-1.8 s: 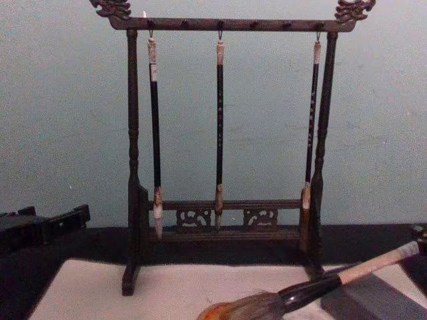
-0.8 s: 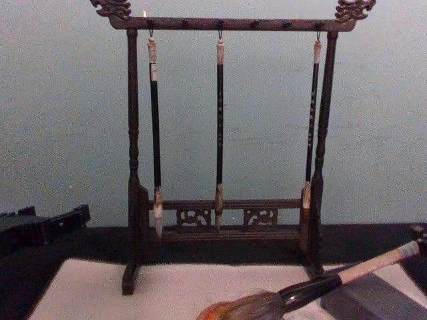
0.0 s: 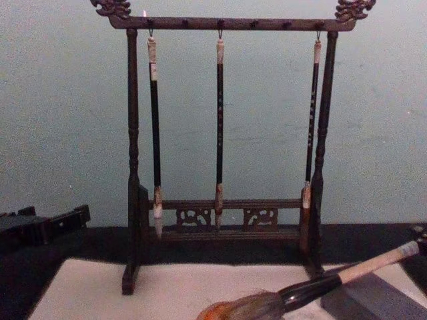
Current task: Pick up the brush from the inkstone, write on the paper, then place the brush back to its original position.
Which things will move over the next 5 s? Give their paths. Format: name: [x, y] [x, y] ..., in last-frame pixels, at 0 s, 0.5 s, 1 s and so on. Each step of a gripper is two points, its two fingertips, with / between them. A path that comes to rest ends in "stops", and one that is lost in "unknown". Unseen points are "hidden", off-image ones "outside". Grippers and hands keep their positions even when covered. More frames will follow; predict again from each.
right gripper: [426, 227]/[412, 231] [426, 227]/[422, 231] outside outside outside outside [426, 265]/[418, 226] [426, 268]/[409, 227] [416, 274]/[400, 229] [406, 279]/[394, 230] [407, 278]/[395, 231]

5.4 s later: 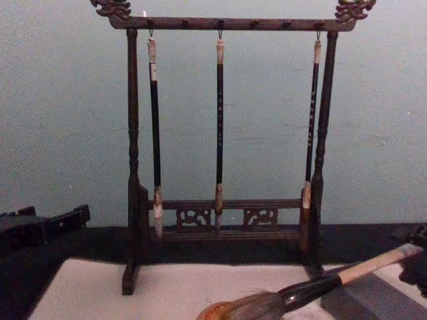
large calligraphy brush with wooden handle: [319, 286] [319, 286] [320, 287] [320, 284] [321, 282] [316, 269] [308, 252] [301, 248] [294, 269] [278, 294] [286, 302]
right gripper: [405, 275]/[394, 234] [400, 245]/[400, 261] [402, 248]/[401, 261] [403, 243]/[402, 257] [405, 238]/[403, 252] [401, 216]/[401, 230] [395, 187]/[396, 201] [388, 164]/[391, 180] [372, 167]/[377, 182] [351, 185]/[358, 198] [356, 194]/[362, 206]

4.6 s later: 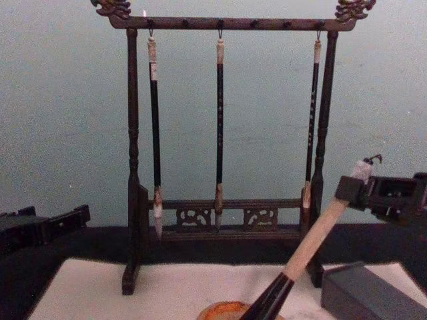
large calligraphy brush with wooden handle: [275, 299] [288, 302] [307, 304] [324, 288] [309, 283] [296, 299] [304, 315] [327, 315] [304, 311] [280, 307] [287, 315]
right gripper: [346, 189]/[354, 201] [358, 195]/[364, 208] [376, 199]/[380, 212] [398, 184]/[401, 197] [387, 174]/[391, 188] [370, 191]/[375, 204] [372, 213]/[377, 224] [398, 216]/[401, 227] [378, 204]/[383, 216] [358, 192]/[365, 205] [360, 205]/[365, 218]

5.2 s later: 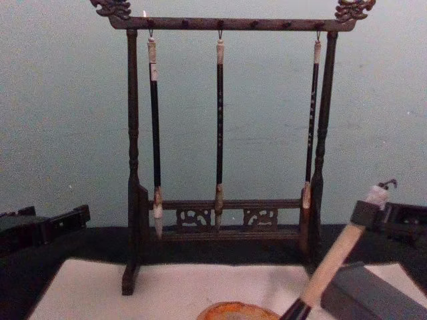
large calligraphy brush with wooden handle: [294, 319] [335, 310] [328, 258] [328, 245] [329, 251] [325, 263] [325, 274] [327, 277] [327, 281] [327, 285] [327, 285]
right gripper: [362, 213]/[368, 225] [406, 206]/[408, 217] [411, 165]/[413, 179] [412, 166]/[413, 179] [412, 183]/[413, 197] [407, 200]/[408, 213] [406, 214]/[407, 227] [409, 223]/[409, 236] [411, 233]/[410, 245] [410, 244]/[409, 256] [410, 245]/[409, 258]

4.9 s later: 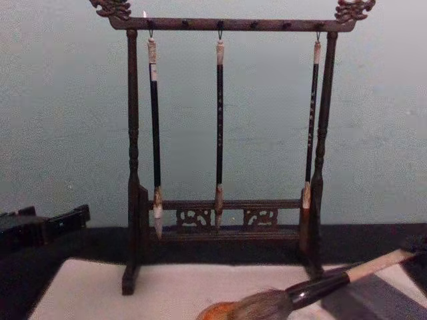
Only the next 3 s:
right gripper: [410, 245]/[409, 258] outside outside outside [426, 221]/[400, 228] [424, 219]/[382, 227] [423, 218]/[372, 227]

